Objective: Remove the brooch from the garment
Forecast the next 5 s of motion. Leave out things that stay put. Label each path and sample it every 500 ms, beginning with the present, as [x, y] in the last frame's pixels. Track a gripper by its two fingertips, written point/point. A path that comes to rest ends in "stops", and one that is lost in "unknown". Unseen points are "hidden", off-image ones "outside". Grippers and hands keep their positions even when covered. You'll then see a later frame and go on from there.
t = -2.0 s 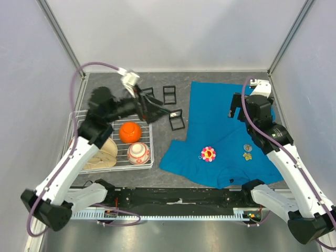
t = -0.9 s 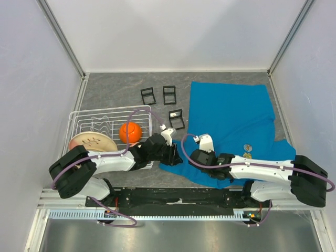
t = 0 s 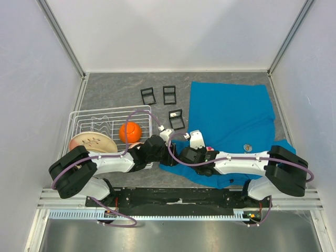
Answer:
robot's left gripper: [178, 159]/[182, 160] [178, 159]/[182, 160] [188, 156]/[191, 158] [190, 163]/[194, 165] [188, 163]/[192, 164] [188, 163]/[192, 164] [192, 161]/[196, 162] [205, 156]/[209, 157] [213, 161]/[216, 163] [199, 159]/[205, 163] [183, 166]/[188, 167]
robot's right gripper: [197, 156]/[202, 154] [202, 155]/[202, 155] [204, 151]/[204, 151] [207, 149]/[207, 149] [195, 153]/[195, 153] [203, 147]/[203, 147] [213, 151]/[213, 151] [216, 153]/[221, 154] [216, 151]/[231, 155] [210, 147]/[226, 149] [196, 154]/[207, 152]

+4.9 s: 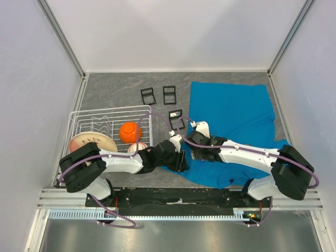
pink flower brooch: [204, 154] hidden hidden hidden hidden hidden hidden hidden hidden hidden [215, 146]
robot's left gripper: [184, 165]/[189, 167] [184, 166]/[188, 167] [185, 166]/[189, 167] [185, 166]/[189, 167] [185, 166]/[190, 168] [186, 167]/[191, 169] [200, 154]/[204, 155] [202, 158]/[204, 158] [201, 161]/[202, 161] stops
robot's right gripper: [196, 153]/[207, 151] [195, 154]/[208, 151] [202, 153]/[209, 152] [210, 150]/[216, 150] [213, 149]/[214, 149] [210, 150]/[211, 150] [214, 154]/[218, 155] [216, 154]/[218, 155] [213, 153]/[221, 155] [214, 152]/[217, 152] [212, 145]/[214, 146]

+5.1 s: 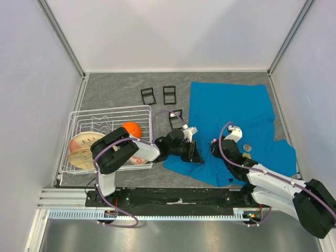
robot's left gripper: [202, 161]/[203, 162] [206, 148]/[208, 148] [206, 152]/[207, 152] [207, 157]/[208, 158] [204, 161]/[205, 161] [204, 162]/[205, 162] [204, 162]/[205, 162] [204, 162]/[205, 162] [204, 161]/[205, 161] [204, 161]/[205, 161] [209, 152]/[210, 152]

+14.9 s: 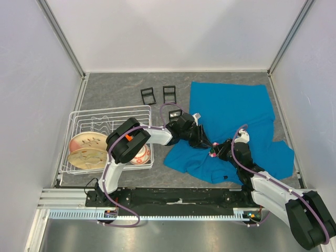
pink flower brooch: [214, 150] [214, 150] [214, 150] [215, 150] [215, 151] [214, 153] [217, 154] [216, 146] [200, 137] [195, 137] [195, 137]
robot's left gripper: [208, 147]/[211, 146] [209, 147]/[211, 147] [211, 146]/[211, 146] [211, 147]/[211, 147] [209, 148]/[209, 148] [200, 148]/[204, 148] [196, 146]/[201, 146] [195, 145]/[201, 145] [174, 139]/[178, 143] [180, 145]/[182, 149] [189, 138]/[191, 142]
robot's right gripper: [214, 147]/[215, 147] [214, 147]/[215, 148] [213, 146]/[214, 147] [214, 147]/[215, 147] [214, 148]/[215, 148] [214, 149]/[215, 149] [218, 152]/[219, 152] [220, 146]/[221, 146] [198, 134]/[199, 134] [194, 132]/[195, 132] [193, 134]/[193, 133]

